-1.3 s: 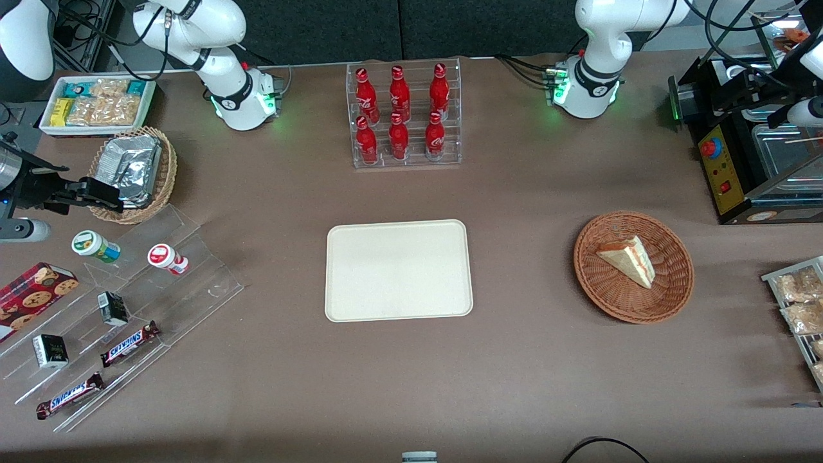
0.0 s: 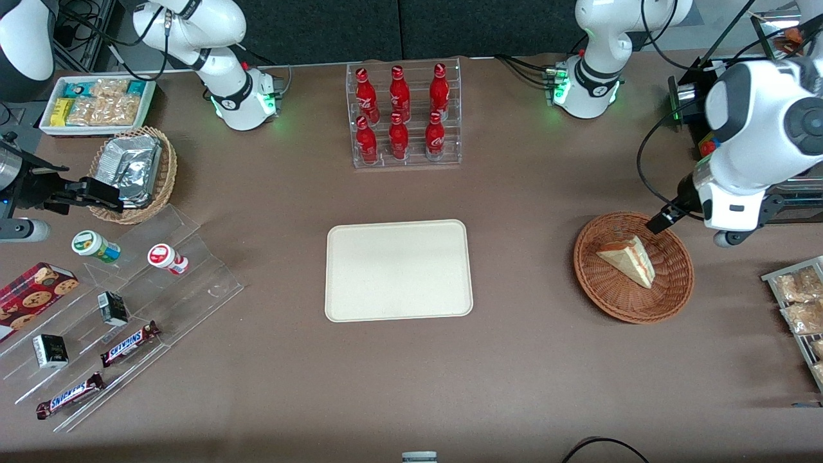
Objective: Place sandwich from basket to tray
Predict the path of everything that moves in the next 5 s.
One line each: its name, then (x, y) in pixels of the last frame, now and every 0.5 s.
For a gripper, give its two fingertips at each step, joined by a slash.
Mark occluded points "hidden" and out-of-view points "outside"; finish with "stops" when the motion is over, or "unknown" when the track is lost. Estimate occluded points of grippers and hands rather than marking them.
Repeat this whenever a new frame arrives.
wedge sandwich: (629, 260) (629, 261) (629, 262) (629, 263) (629, 264) (627, 267) (614, 262) (572, 250) (502, 250) (452, 264) (433, 265)
gripper: (652, 226)/(682, 200) (644, 238)/(663, 208) (636, 243)/(649, 214) (634, 251)/(646, 223) (626, 259)/(637, 232) (625, 258)/(632, 242) (615, 257)/(619, 249) (572, 237)/(576, 232) (493, 221)/(499, 218) (447, 240)/(453, 238) (421, 239)/(426, 238)

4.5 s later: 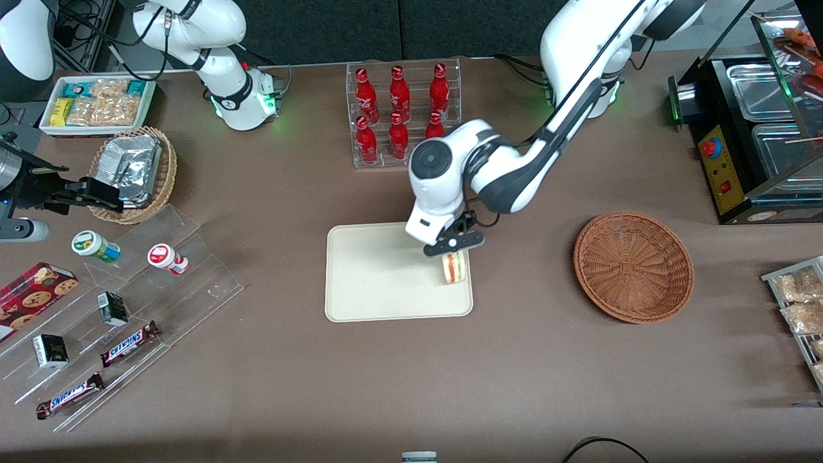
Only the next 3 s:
wedge sandwich: (453, 264) (434, 265) (421, 268) stops
gripper: (448, 238)/(454, 237) (421, 239)/(427, 238) (418, 246)/(423, 245) (412, 251)/(437, 244) (424, 239)/(462, 224) (493, 211)/(536, 191) (572, 173)/(623, 159)

